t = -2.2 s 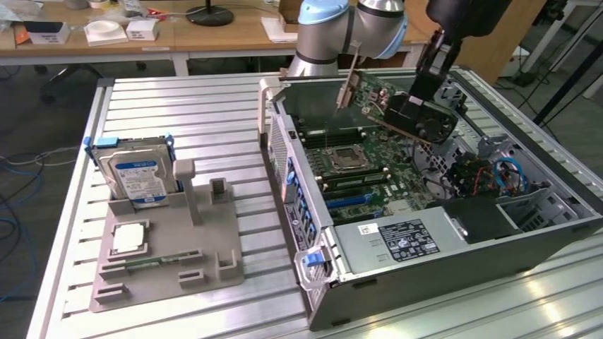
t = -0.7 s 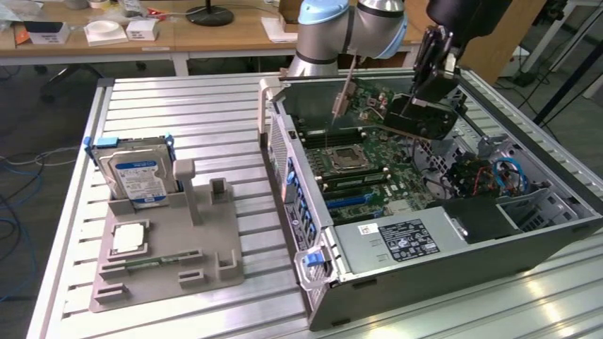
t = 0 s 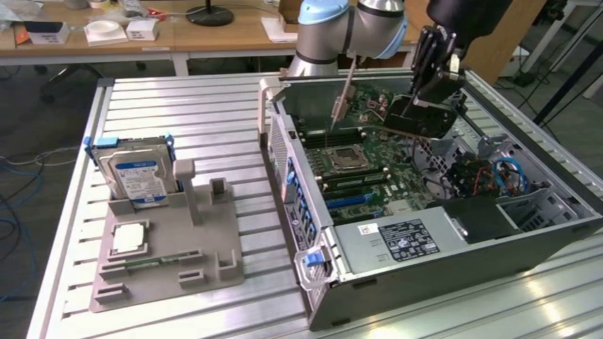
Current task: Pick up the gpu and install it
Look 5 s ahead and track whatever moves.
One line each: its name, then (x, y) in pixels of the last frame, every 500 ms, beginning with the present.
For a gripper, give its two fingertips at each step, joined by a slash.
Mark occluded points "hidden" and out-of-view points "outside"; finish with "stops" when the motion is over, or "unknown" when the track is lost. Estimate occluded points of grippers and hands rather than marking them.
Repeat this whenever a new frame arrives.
graphics card: (394, 109) (393, 111) (393, 113) (392, 117) (392, 120) (391, 123) (390, 125) (389, 127) (386, 129) (383, 133) (381, 136)
gripper: (408, 109)/(410, 116) (408, 109)/(410, 116) (407, 111)/(410, 119) (406, 115)/(410, 122) (404, 118)/(409, 125) (404, 121)/(409, 128) (404, 121)/(410, 129) (402, 122)/(408, 130) (399, 125)/(404, 132) (395, 128)/(400, 135) (393, 132)/(398, 140)

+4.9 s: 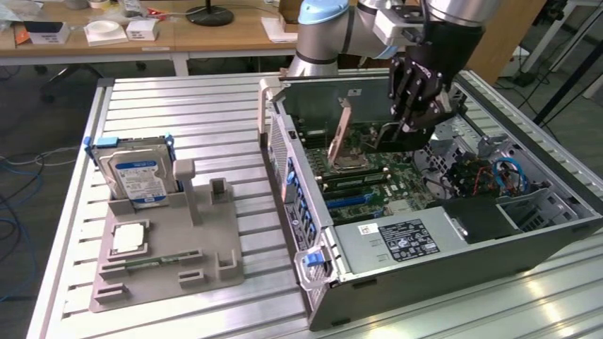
graphics card: (382, 136) (379, 139) (377, 143) (375, 147) (372, 152) (370, 155) (367, 158) (365, 162) (363, 165) (360, 168) (357, 171)
gripper: (393, 131)/(398, 139) (391, 136)/(396, 143) (389, 140)/(394, 147) (391, 142)/(395, 149) (388, 146)/(392, 153) (384, 150)/(388, 157) (378, 154)/(382, 161) (376, 157)/(380, 165) (374, 161)/(378, 168) (373, 164)/(377, 171) (369, 168)/(373, 175)

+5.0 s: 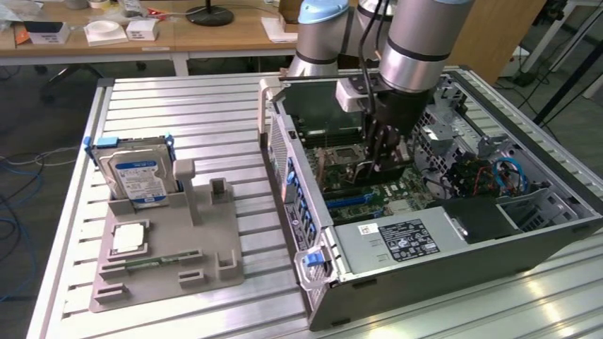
graphics card: (357, 171) (355, 175) (352, 179) (350, 182) (349, 184) stops
gripper: (369, 168)/(373, 175) (368, 170)/(372, 177) (365, 173)/(369, 180) (361, 176)/(365, 183) (358, 180)/(361, 187) stops

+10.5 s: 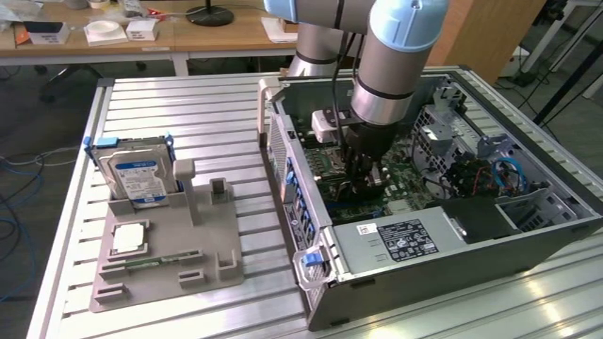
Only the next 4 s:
gripper: (349, 188)/(352, 195) (348, 185)/(354, 198) (348, 175)/(358, 196) (350, 168)/(360, 189) (352, 172)/(359, 187) (354, 177)/(356, 182) stops

